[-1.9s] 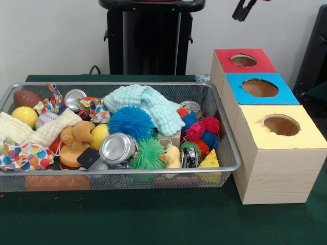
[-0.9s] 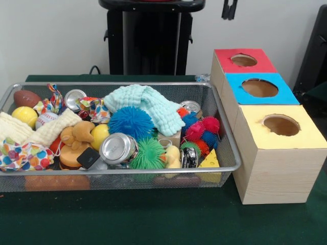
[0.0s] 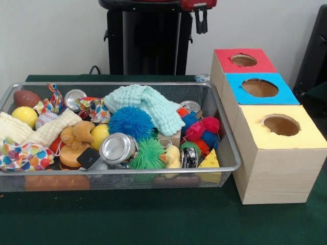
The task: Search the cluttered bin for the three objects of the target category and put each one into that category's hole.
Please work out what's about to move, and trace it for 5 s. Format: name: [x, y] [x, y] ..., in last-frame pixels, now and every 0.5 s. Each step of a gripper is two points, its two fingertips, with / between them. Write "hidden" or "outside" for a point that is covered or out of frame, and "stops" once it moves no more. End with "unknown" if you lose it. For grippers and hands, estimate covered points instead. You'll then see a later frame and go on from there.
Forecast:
gripper: [201, 33]/[201, 33] [196, 36]/[196, 36] [209, 36]/[209, 36] [234, 30]/[234, 30] [240, 27]/[240, 27] [239, 22]/[239, 22] [231, 16]/[231, 16] [229, 26]/[229, 26] [226, 38]/[226, 38] [215, 48]/[215, 48] [200, 53]/[200, 53]

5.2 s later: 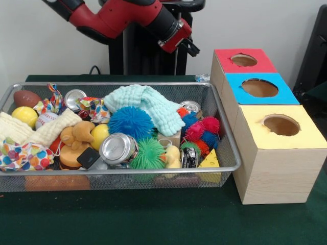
gripper: [197, 56]/[197, 56] [198, 61]/[198, 61] [203, 67]/[203, 67] [205, 70]/[205, 70] [200, 73]/[200, 73] [199, 76]/[199, 76] [199, 76]/[199, 76] [199, 75]/[199, 76] [206, 65]/[198, 75] stops

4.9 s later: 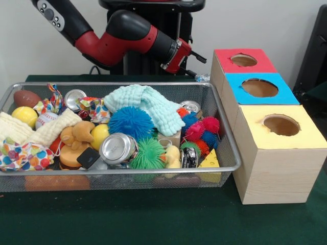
gripper: [205, 66]/[198, 77] [205, 66]/[198, 77] [204, 65]/[197, 76] [189, 65]/[182, 75] [184, 66]/[177, 76] [190, 66]/[182, 77] [196, 66]/[189, 76] [198, 66]/[191, 77] [198, 67]/[191, 77] [198, 72]/[190, 81] [189, 86]/[181, 96]

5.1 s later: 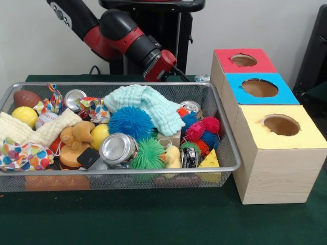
gripper: [188, 87]/[180, 97] [191, 88]/[182, 97] [205, 77]/[197, 87] [210, 67]/[203, 77] [206, 72]/[206, 72] [204, 72]/[204, 72] [203, 71]/[201, 74] [206, 65]/[198, 75] [206, 67]/[198, 77] [203, 71]/[195, 81] [201, 73]/[193, 82]

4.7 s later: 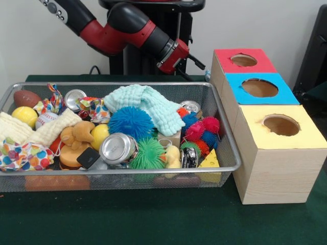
gripper: [202, 72]/[194, 82] [201, 73]/[193, 82] [202, 73]/[193, 83] [202, 74]/[193, 83] [201, 74]/[193, 83] [202, 73]/[193, 82] [199, 65]/[190, 74] [198, 60]/[190, 69] [194, 68]/[186, 76] [192, 72]/[184, 80] [193, 73]/[185, 81]

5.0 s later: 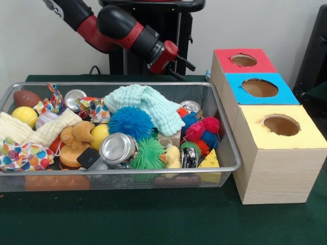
gripper: [193, 73]/[185, 82] [194, 75]/[187, 83] [202, 74]/[195, 83] [209, 75]/[201, 84] [214, 76]/[207, 85] [218, 76]/[210, 86] [218, 81]/[213, 87] [215, 91]/[215, 91] [215, 91]/[215, 91] [216, 77]/[216, 77] [208, 45]/[208, 45]

